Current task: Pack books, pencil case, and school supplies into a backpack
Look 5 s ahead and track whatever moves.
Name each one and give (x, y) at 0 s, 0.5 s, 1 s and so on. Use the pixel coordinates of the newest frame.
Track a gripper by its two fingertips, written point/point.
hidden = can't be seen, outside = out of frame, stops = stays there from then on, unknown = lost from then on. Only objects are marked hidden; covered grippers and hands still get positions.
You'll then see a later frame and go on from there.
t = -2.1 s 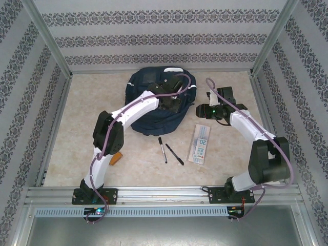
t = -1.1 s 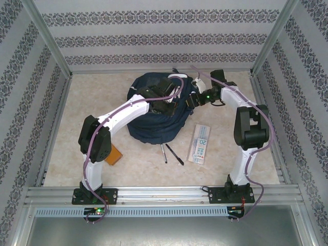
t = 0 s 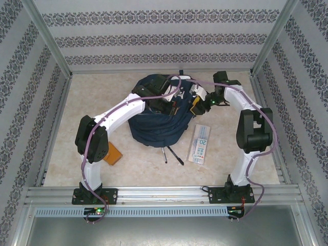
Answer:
navy blue backpack: (162, 110) (164, 110) (167, 108) (168, 106) stops
white marker with black cap: (163, 150) (163, 150) (165, 150) (167, 148) stops
left gripper: (177, 110)/(175, 112) (178, 109)/(177, 112) (181, 105)/(180, 108) (182, 104)/(182, 106) stops
right gripper: (191, 110)/(194, 114) (188, 111)/(192, 115) (180, 122)/(185, 127) (180, 123)/(184, 128) (200, 104)/(200, 108) (198, 91)/(203, 100) (196, 92)/(197, 104) (195, 94)/(195, 103) (196, 96)/(197, 101) (193, 101)/(195, 105) (188, 107)/(191, 112)

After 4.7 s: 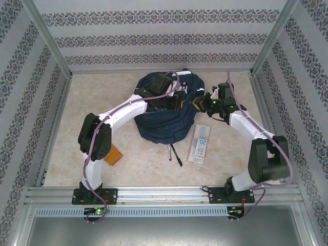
navy blue backpack: (168, 106) (169, 106) (170, 105) (171, 104) (170, 103) (169, 102) (168, 102) (168, 101) (169, 102) (172, 103) (175, 103)
white marker with black cap: (169, 148) (169, 148) (171, 146) (172, 145) (173, 145) (172, 144) (172, 143) (172, 143) (173, 145) (179, 145) (185, 145)
black pen: (176, 154) (176, 154) (177, 154) (177, 154) (178, 154) (178, 153) (178, 153) (178, 153) (178, 153) (183, 153) (187, 153)
left gripper: (183, 103)/(182, 106) (183, 103)/(182, 106) (184, 101)/(184, 104) (186, 100)/(185, 102) (185, 100)/(185, 103) (183, 100)/(183, 104) (181, 108)/(180, 112) (178, 118)/(177, 122) (174, 122)/(172, 125) (173, 127)/(171, 130) (176, 129)/(174, 132)
right gripper: (192, 103)/(195, 107) (186, 110)/(189, 115) (180, 121)/(184, 127) (184, 116)/(187, 122) (186, 109)/(188, 114) (183, 107)/(186, 112) (180, 106)/(183, 111) (178, 106)/(182, 110) (184, 107)/(187, 111) (193, 108)/(196, 116) (196, 113)/(201, 123)

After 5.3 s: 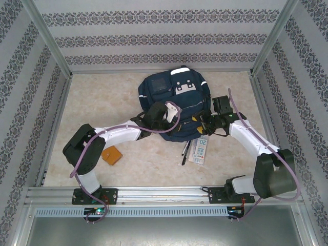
white marker with black cap: (187, 143) (187, 143) (187, 141) (188, 139) (188, 139) (188, 139) (188, 138) (187, 138) (187, 138) (179, 138) (176, 138)
left gripper: (180, 127)/(179, 130) (180, 127)/(178, 130) (173, 125)/(172, 128) (170, 119)/(168, 122) (177, 127)/(176, 131) (180, 132)/(178, 135) (179, 132)/(177, 135) (178, 132)/(176, 136) (177, 133)/(175, 137) (175, 130)/(173, 134) (172, 123)/(171, 127)
right gripper: (193, 118)/(198, 130) (187, 119)/(190, 124) (188, 118)/(192, 125) (192, 116)/(197, 126) (191, 113)/(198, 121) (193, 108)/(199, 114) (195, 104)/(200, 109) (195, 105)/(200, 110) (195, 107)/(200, 112) (192, 103)/(194, 106) (189, 92)/(192, 96)

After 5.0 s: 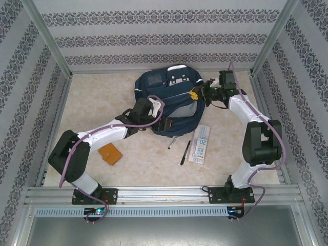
navy blue backpack: (171, 100) (174, 100) (176, 101) (179, 103) (180, 102) (180, 102) (181, 102) (182, 102) (181, 102) (180, 105) (178, 109)
white marker with black cap: (176, 138) (176, 138) (177, 138) (179, 139) (182, 139) (183, 139) (183, 139) (182, 139) (179, 140) (181, 142) (185, 146)
left gripper: (172, 123)/(171, 127) (172, 118)/(172, 121) (166, 118)/(166, 121) (152, 118)/(152, 121) (155, 119)/(159, 125) (159, 116)/(163, 121) (161, 115)/(162, 117) (159, 110)/(159, 112) (152, 102)/(152, 104) (152, 109)/(153, 111) (155, 115)/(156, 117)
right gripper: (189, 92)/(192, 96) (191, 90)/(193, 94) (192, 89)/(195, 94) (197, 90)/(200, 94) (199, 91)/(202, 95) (200, 91)/(203, 95) (201, 91)/(203, 95) (200, 91)/(203, 95) (198, 94)/(202, 99) (188, 105)/(193, 112) (168, 124)/(173, 130)

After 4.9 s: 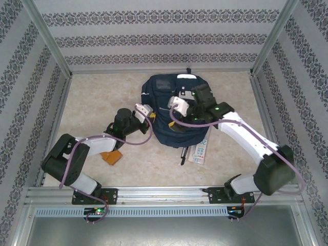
white paperback book: (199, 144) (199, 144) (199, 144) (199, 144) (199, 144) (199, 144) (199, 144) (199, 144) (199, 144) (201, 141) (202, 130)
white marker with black cap: (185, 146) (186, 146) (185, 146) (185, 146) (185, 146) (185, 146) (185, 146) (185, 145) (185, 140) stops
left gripper: (155, 114)/(155, 116) (157, 119)/(158, 121) (153, 115)/(153, 117) (146, 104)/(146, 106) (143, 101)/(143, 106) (171, 126)/(164, 132) (176, 132)/(166, 136) (177, 135)/(169, 138) (174, 120)/(171, 121) (171, 108)/(169, 110) (172, 99)/(170, 101)
right gripper: (169, 124)/(174, 130) (165, 124)/(168, 127) (163, 121)/(164, 125) (161, 117)/(162, 122) (172, 109)/(176, 118) (204, 132)/(214, 142) (201, 142)/(212, 151) (199, 143)/(209, 152) (199, 146)/(206, 152) (203, 144)/(206, 148) (203, 133)/(205, 136)

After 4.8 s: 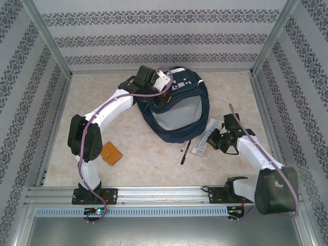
navy blue backpack: (174, 105) (174, 105) (174, 105) (173, 104) (171, 104) (169, 105) (166, 104) stops
white paperback book: (207, 137) (196, 119) (188, 105) hidden hidden hidden hidden hidden hidden hidden hidden
white marker with black cap: (186, 139) (190, 139) (195, 137) (206, 132) (205, 132) (204, 133) (200, 136) stops
left gripper: (171, 99)/(169, 101) (173, 99)/(171, 101) (175, 96)/(173, 99) (178, 87)/(176, 90) (176, 88)/(174, 91) (169, 91)/(167, 94) (165, 100)/(163, 103) (147, 112)/(143, 119) (108, 136)/(98, 146) (107, 147)/(100, 156) (107, 151)/(101, 159)
right gripper: (207, 139)/(210, 143) (196, 123)/(198, 126) (186, 108)/(188, 112) (176, 103)/(179, 107) (174, 100)/(176, 106) (179, 99)/(182, 109) (183, 114)/(190, 124) (165, 135)/(168, 142) (130, 143)/(134, 149) (116, 147)/(122, 151) (112, 148)/(119, 152)

